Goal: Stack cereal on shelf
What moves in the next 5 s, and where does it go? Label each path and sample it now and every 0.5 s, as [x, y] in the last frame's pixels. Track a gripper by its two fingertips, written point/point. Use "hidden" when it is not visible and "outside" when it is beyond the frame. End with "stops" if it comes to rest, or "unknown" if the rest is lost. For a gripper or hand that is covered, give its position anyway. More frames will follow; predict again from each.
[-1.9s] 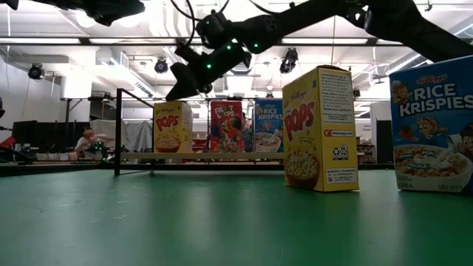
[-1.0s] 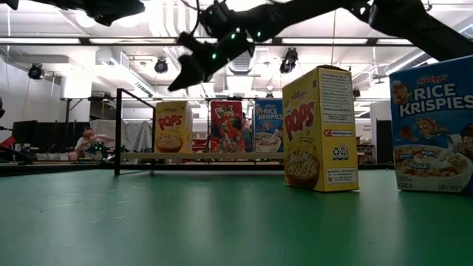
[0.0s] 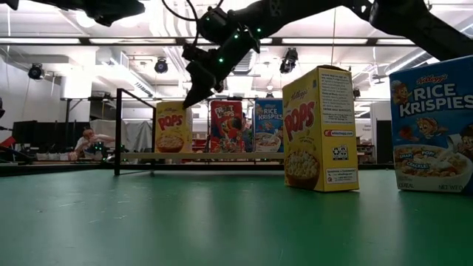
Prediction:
robot's left gripper: [144, 9]/[142, 7] [144, 9]/[142, 7] [144, 10]/[142, 7] [144, 10]/[142, 7] [144, 10]/[142, 7] [146, 6]/[144, 4] outside outside outside stops
robot's right gripper: [184, 105]/[184, 105] [190, 106]/[190, 106] [190, 107]/[190, 107] [188, 106]/[188, 106] [190, 107]/[190, 107] [198, 74]/[198, 74] [280, 54]/[280, 54] [295, 33]/[303, 43] [310, 62]/[334, 71] [308, 71]/[329, 80] [308, 75]/[333, 84]

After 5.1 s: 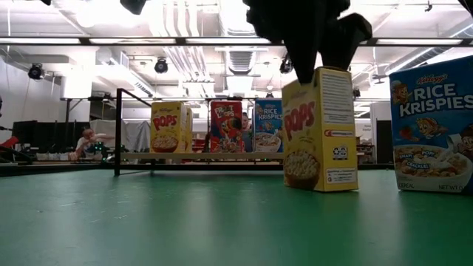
yellow Corn Pops box: [319, 130] [312, 129] [293, 121] [230, 89] [188, 91] [193, 101] [199, 112] [205, 123] [206, 123] [206, 123] [202, 123]
robot's right gripper: [310, 84]/[334, 92] [304, 80]/[322, 88] [295, 80]/[308, 86] [233, 49]/[242, 58] [198, 67]/[202, 70] [203, 83]/[206, 84] [201, 95]/[203, 96] [199, 93]/[203, 94] [203, 61]/[208, 65] [230, 97]/[230, 97] [221, 102]/[221, 102]

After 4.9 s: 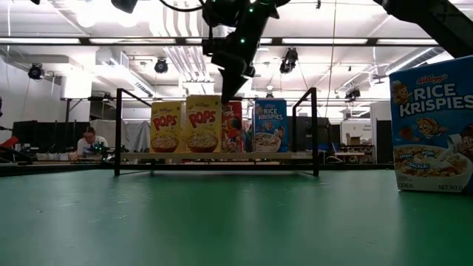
yellow Corn Pops box: [204, 123] [194, 123] [191, 123] [187, 123] [183, 123] [173, 124] [167, 124] [165, 124] [162, 124] stops
robot's right gripper: [224, 103]/[224, 103] [213, 98]/[213, 98] [204, 95]/[204, 95] [212, 90]/[212, 90] [199, 104]/[200, 104] [187, 96]/[188, 96] [194, 100]/[194, 100] [183, 103]/[183, 103] [179, 100]/[179, 100] [167, 77]/[167, 77] [153, 92]/[153, 92]

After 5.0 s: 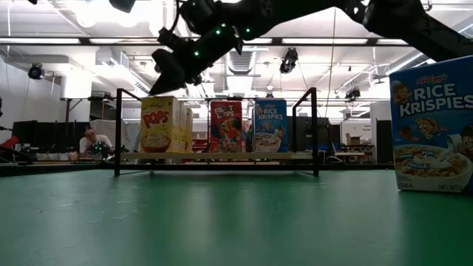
robot's left gripper: outside outside outside outside outside outside outside outside outside outside [157, 6]/outside
robot's right gripper: [153, 92]/[153, 92] [157, 94]/[157, 94] [158, 92]/[159, 92] [166, 89]/[166, 89] [170, 87]/[170, 87] [176, 93]/[176, 93] [177, 100]/[178, 100] [179, 101]/[179, 101] [180, 99]/[180, 99] [178, 86]/[178, 86] [186, 97]/[186, 97]

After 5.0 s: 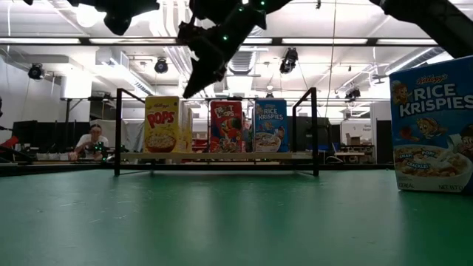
robot's left gripper: [157, 6]/outside [161, 13]/[160, 7] [167, 15]/[166, 9] [173, 17]/[172, 11] [175, 20]/[174, 14] [176, 22]/[175, 16] [182, 24]/[181, 18] [187, 25]/[187, 19] [192, 31]/[192, 25] stops
robot's right gripper: [186, 97]/[186, 97] [188, 108]/[188, 108] [165, 110]/[165, 110] [158, 117]/[158, 117] [167, 125]/[167, 125] [197, 115]/[197, 115] [242, 95]/[242, 95] [285, 78]/[285, 78] [325, 81]/[324, 81] [354, 72]/[353, 82] [439, 20]/[434, 51]

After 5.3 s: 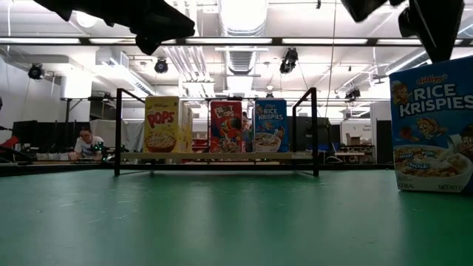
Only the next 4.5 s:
blue Rice Krispies box: [437, 126] [437, 126] [437, 126] [427, 127] [420, 127] [421, 128] [421, 129] [398, 113] [361, 95] [313, 67]
robot's right gripper: [447, 45]/[444, 65] [447, 78]/[438, 95] [447, 81]/[439, 94] [414, 67]/[408, 82] [389, 70]/[384, 84] [396, 86]/[390, 97] [397, 90]/[392, 98] [381, 75]/[374, 84] [347, 57]/[341, 68] [309, 33]/[306, 45]

